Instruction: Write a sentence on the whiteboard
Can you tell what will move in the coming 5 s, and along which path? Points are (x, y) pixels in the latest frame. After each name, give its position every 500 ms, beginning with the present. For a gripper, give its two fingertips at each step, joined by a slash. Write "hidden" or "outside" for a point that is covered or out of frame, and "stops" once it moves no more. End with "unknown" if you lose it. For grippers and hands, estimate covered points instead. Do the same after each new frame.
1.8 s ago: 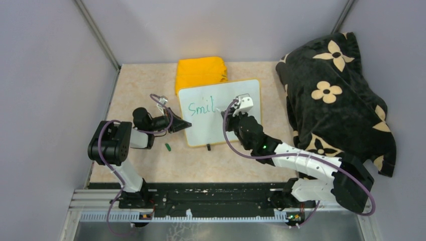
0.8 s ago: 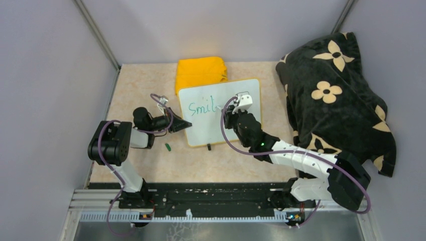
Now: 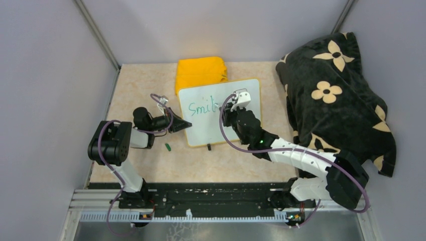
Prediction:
white marker pen: (222, 109) (224, 114) (229, 113) (232, 113) (233, 114) (233, 115) (230, 119) (225, 129) (220, 134) (214, 134) (209, 134)
robot's right gripper: (221, 107)/(223, 107) (224, 112)/(226, 112) (231, 110)/(233, 110) (233, 112)/(234, 111) (233, 112)/(235, 112) (233, 113)/(234, 113) (234, 112)/(236, 112) (224, 127)/(226, 127) (219, 130)/(221, 130) (211, 132)/(212, 131) (206, 131)/(208, 130)

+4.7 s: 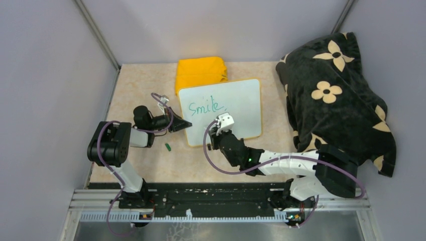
white marker pen: (212, 134) (208, 134) (206, 133) (205, 135) (205, 137) (205, 139) (204, 139) (209, 131) (210, 130) (210, 131) (213, 136)
robot's right gripper: (209, 130)/(211, 130) (206, 132)/(207, 131) (203, 132)/(205, 131) (204, 134)/(205, 133) (207, 136)/(209, 135) (206, 138)/(207, 137) (200, 137)/(202, 136) (208, 125)/(209, 125) (209, 127)/(210, 126) (210, 128)/(212, 128) (213, 136)/(214, 136)

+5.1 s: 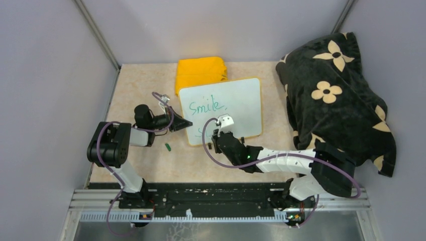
white marker pen: (214, 137) (216, 136) (210, 134) (211, 134) (216, 132) (220, 132) (219, 132) (217, 133) (219, 136) (219, 135) (221, 130)
robot's right gripper: (214, 137)/(215, 136) (215, 134)/(217, 134) (209, 132)/(210, 131) (210, 131)/(212, 131) (215, 131)/(217, 130) (219, 129)/(221, 128) (219, 130)/(221, 129) (216, 129)/(217, 129) (218, 134)/(220, 134) (220, 132)/(221, 131) (220, 127)/(222, 127)

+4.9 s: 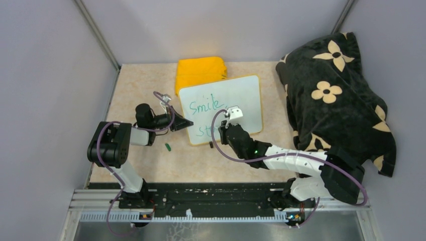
white marker pen: (220, 130) (222, 130) (225, 130) (224, 129) (223, 128) (224, 129) (228, 128) (228, 127) (228, 132) (231, 130) (236, 125)
robot's right gripper: (220, 127)/(222, 127) (220, 128)/(222, 128) (223, 129)/(225, 129) (225, 126)/(227, 126) (223, 125)/(225, 125) (224, 128)/(226, 127) (228, 126)/(229, 126) (229, 123)/(230, 123) (228, 127)/(229, 127) (224, 137)/(226, 136) (232, 126)/(234, 126)

